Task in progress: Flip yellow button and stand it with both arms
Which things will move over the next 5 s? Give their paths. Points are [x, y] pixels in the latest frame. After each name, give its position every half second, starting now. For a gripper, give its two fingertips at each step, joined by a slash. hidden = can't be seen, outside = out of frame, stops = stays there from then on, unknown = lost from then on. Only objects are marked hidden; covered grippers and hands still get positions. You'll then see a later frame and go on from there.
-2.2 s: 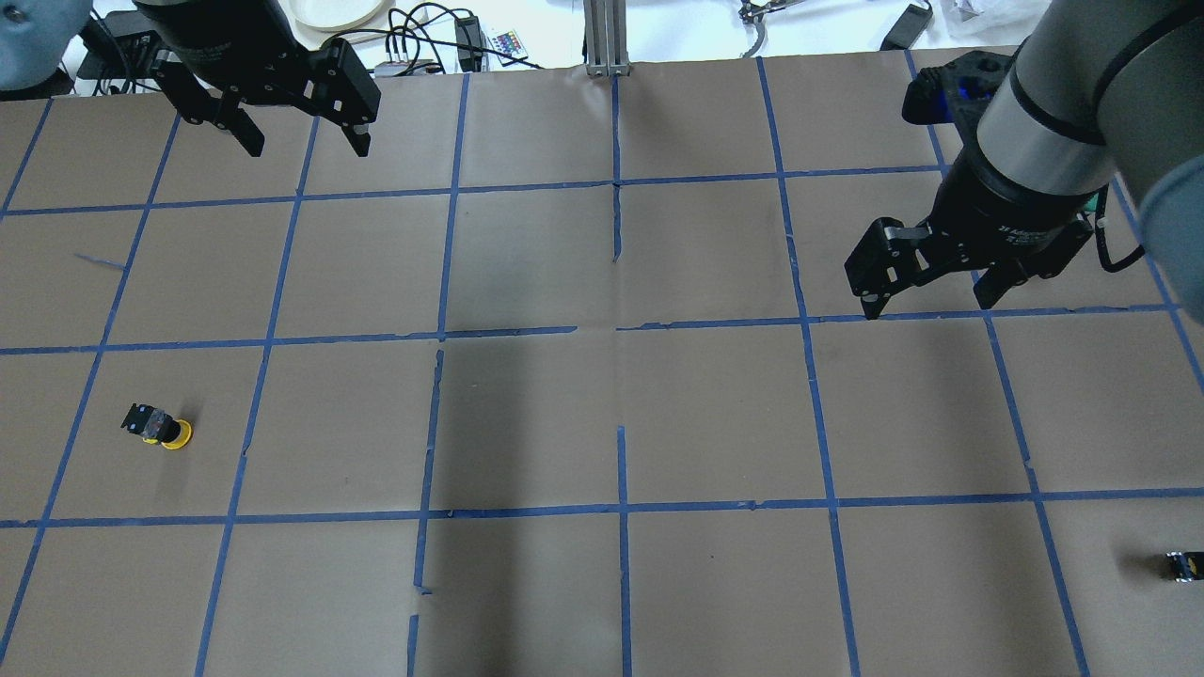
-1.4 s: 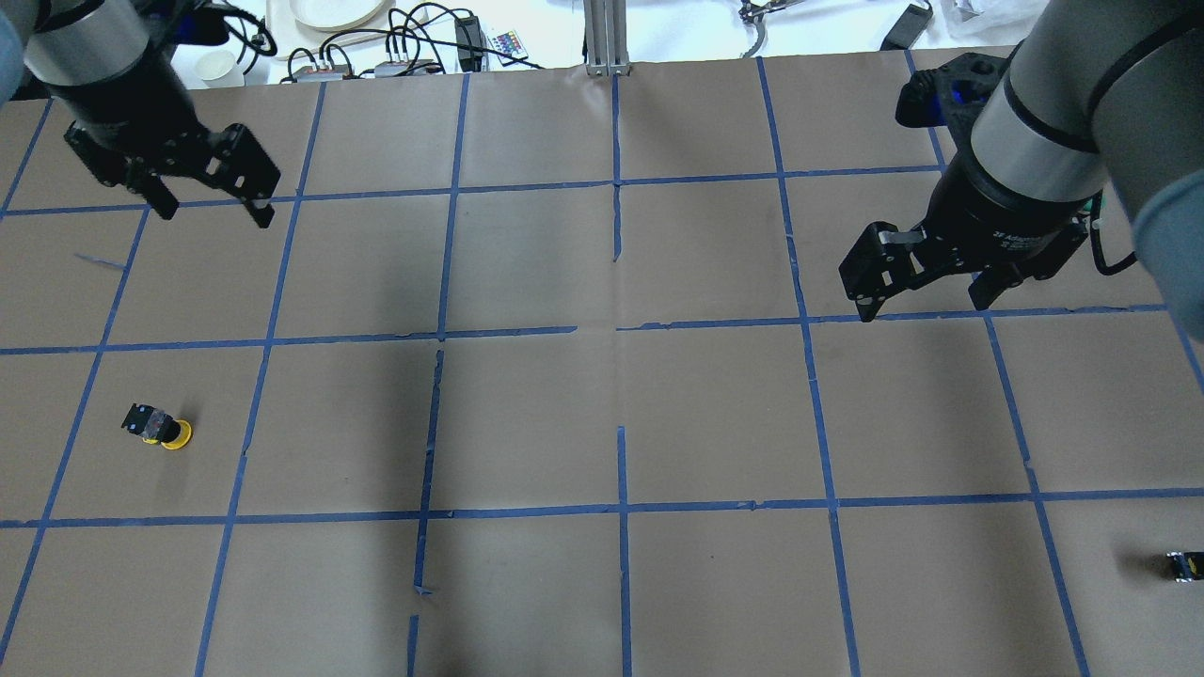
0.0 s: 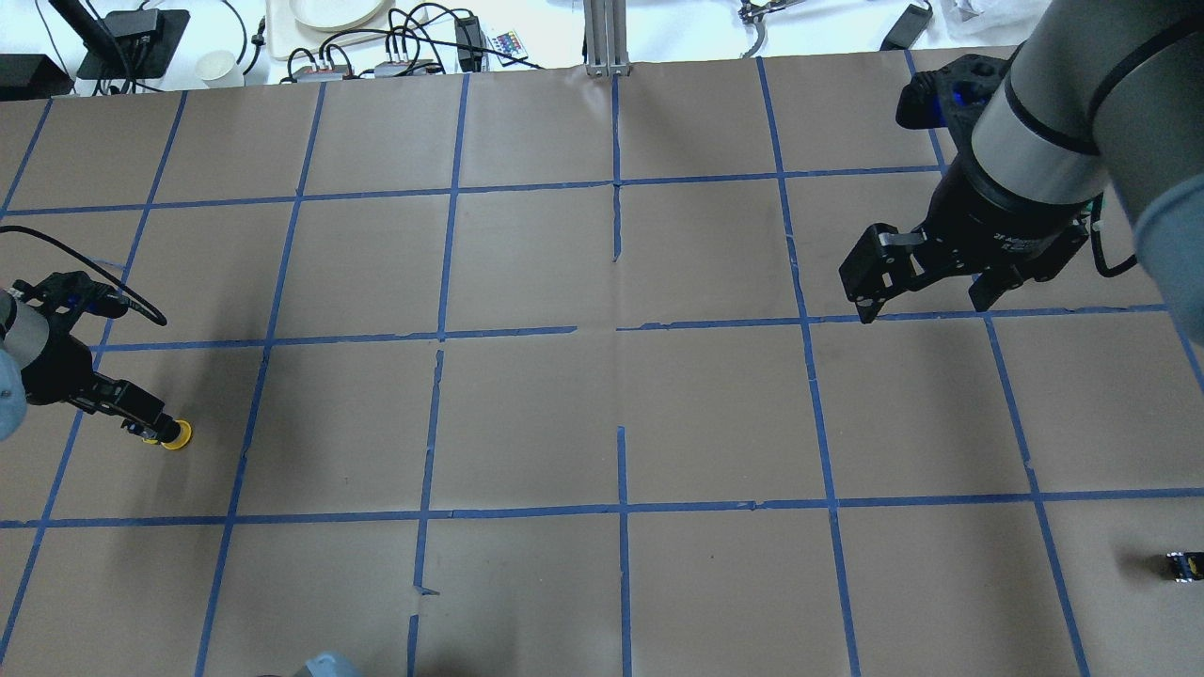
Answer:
yellow push button: [158, 427] [158, 427] [159, 426] [167, 409] [225, 382] [340, 313] [465, 235] [528, 178] [584, 123] [624, 71] [631, 60]
robot's left gripper: [97, 405]/[159, 421] [111, 420]/[167, 435] [126, 421]/[161, 431] [140, 401]/[161, 408] [191, 375]/[210, 380] [283, 309]/[300, 306] [430, 238]/[443, 226] [522, 173]/[531, 152] [568, 138]/[575, 111] [587, 92]/[590, 56] [595, 76]/[599, 37]
robot's right gripper: [868, 315]/[973, 305] [868, 315]/[972, 305] [867, 315]/[971, 305] [867, 315]/[971, 305] [866, 316]/[970, 305] [867, 307]/[971, 301] [833, 287]/[934, 317] [818, 251]/[896, 329] [850, 149]/[898, 256] [784, 90]/[820, 204] [727, 44]/[751, 164]

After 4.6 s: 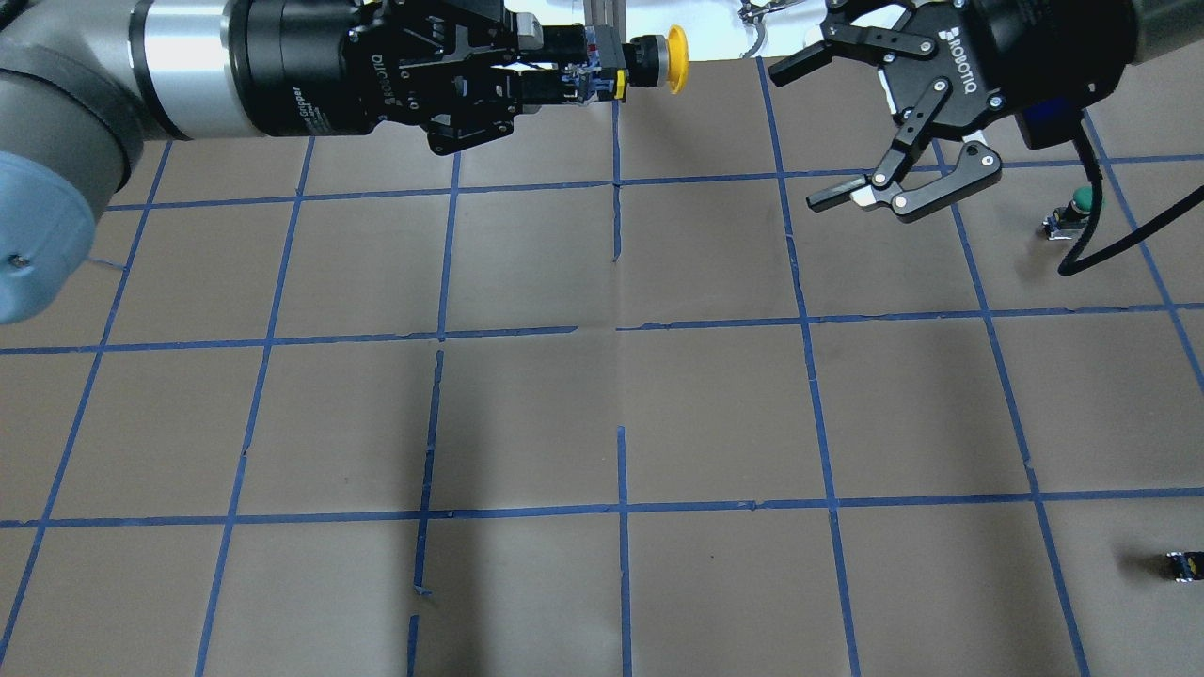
yellow push button: [626, 64] [631, 59] [636, 55] [636, 55] [636, 51] [636, 46] [636, 40] [636, 35] [694, 49] [812, 104] [935, 200]
robot's left gripper: [588, 86]/[591, 49] [596, 77]/[600, 38] [599, 79]/[604, 39] [600, 78]/[604, 38] [600, 76]/[604, 36] [600, 75]/[604, 35] [600, 73]/[604, 32] [597, 80]/[602, 22] [570, 112]/outside [511, 183]/[553, 105] [406, 236]/[475, 197]
robot's right gripper: [768, 89]/[804, 204] [724, 37]/[747, 158] [697, 17]/[715, 141] [666, 19]/[682, 140] [660, 12]/[671, 120] [658, 20]/[666, 111] [651, 22]/[654, 72] [654, 17]/[657, 67] [697, 10]/[698, 59] [812, 91]/[824, 139] [941, 247]/[978, 270]

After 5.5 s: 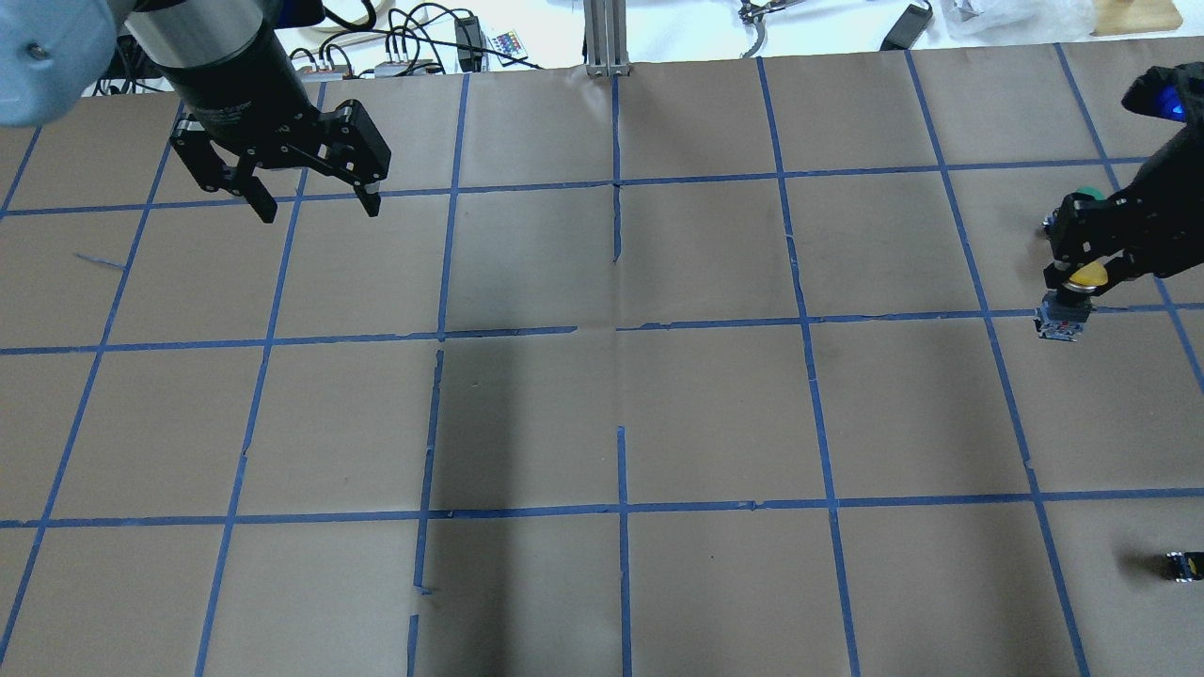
yellow push button: [1070, 305] [1119, 318] [1151, 327] [1138, 332] [1127, 337] [1119, 347] [1117, 355] [1117, 359] [1117, 364] stops
robot's left gripper: [284, 219]/[377, 211] [255, 222]/[350, 230] [264, 199]/[357, 207] [268, 198]/[361, 203] [256, 200]/[351, 200] stops
robot's right gripper: [1052, 279]/[1092, 286] [1112, 304]/[1148, 306] [1152, 315]/[1185, 313] [1135, 320]/[1163, 318] [1126, 325]/[1156, 321] [1116, 340]/[1145, 336] [1115, 345]/[1144, 341] [1115, 349]/[1145, 346] [1116, 361]/[1153, 358] [1131, 357]/[1192, 353] [1183, 277]/outside

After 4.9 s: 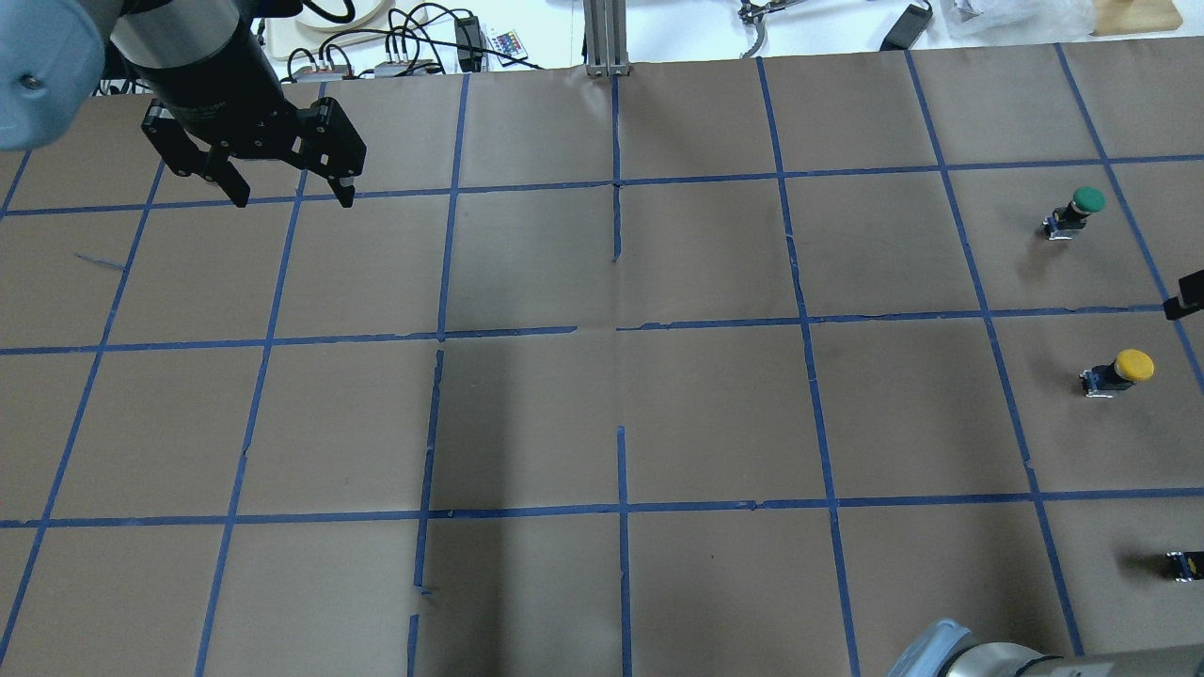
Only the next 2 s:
robot's right gripper: [1176, 309]/outside [1137, 210]/outside [980, 200]/[1087, 202] [889, 246]/[1001, 248] [876, 304]/[989, 308]

